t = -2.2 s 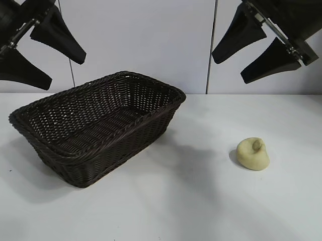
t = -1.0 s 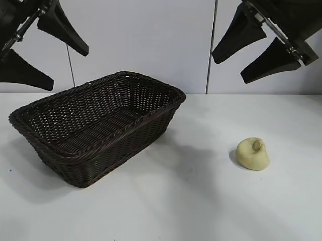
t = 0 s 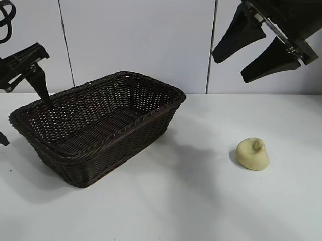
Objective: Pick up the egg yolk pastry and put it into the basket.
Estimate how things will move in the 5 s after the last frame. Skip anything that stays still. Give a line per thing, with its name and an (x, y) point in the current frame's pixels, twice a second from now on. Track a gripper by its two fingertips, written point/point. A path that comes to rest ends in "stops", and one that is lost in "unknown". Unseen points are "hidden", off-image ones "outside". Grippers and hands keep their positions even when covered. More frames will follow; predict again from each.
dark brown wicker basket: (97, 127) (97, 127) (97, 128) (106, 124) (119, 121) (123, 127) (122, 134) (122, 144) stops
robot's left gripper: (15, 138)/(46, 117) (19, 168)/(49, 148) (36, 164)/(42, 160) (38, 151)/(43, 148) (51, 131)/(55, 129) (64, 125)/(69, 124) (62, 135)/(67, 134) (64, 143)/(72, 141) (41, 103)/(65, 100) outside/(10, 100) outside

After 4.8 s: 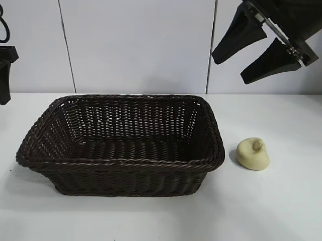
pale yellow egg yolk pastry: (253, 154) (253, 154) (253, 154) (253, 154) (253, 154) (253, 154) (253, 154) (253, 154) (254, 152) (257, 145) (267, 100)
robot's right gripper: (219, 64)/(237, 78) (219, 64)/(237, 78) (219, 64)/(237, 78) (219, 64)/(237, 78) (219, 64)/(237, 78) (219, 64)/(238, 79) (268, 102)/(295, 109) (278, 108)/(305, 112) (253, 152)/(277, 156) (257, 155)/(260, 156) (269, 95)/(271, 95)

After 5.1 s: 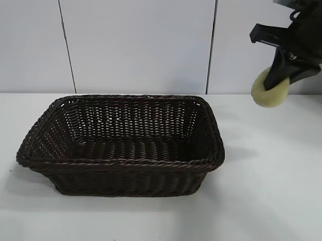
pale yellow egg yolk pastry: (270, 87) (197, 90) (153, 116) (149, 141) (150, 148) stops
robot's right gripper: (267, 89)/(269, 90) (190, 84)/(192, 84) (147, 124)/(148, 125) (131, 131)/(151, 132) (138, 73)/(160, 77) (220, 83)/(242, 84) (282, 78)/(305, 79) (316, 64)/outside outside outside outside

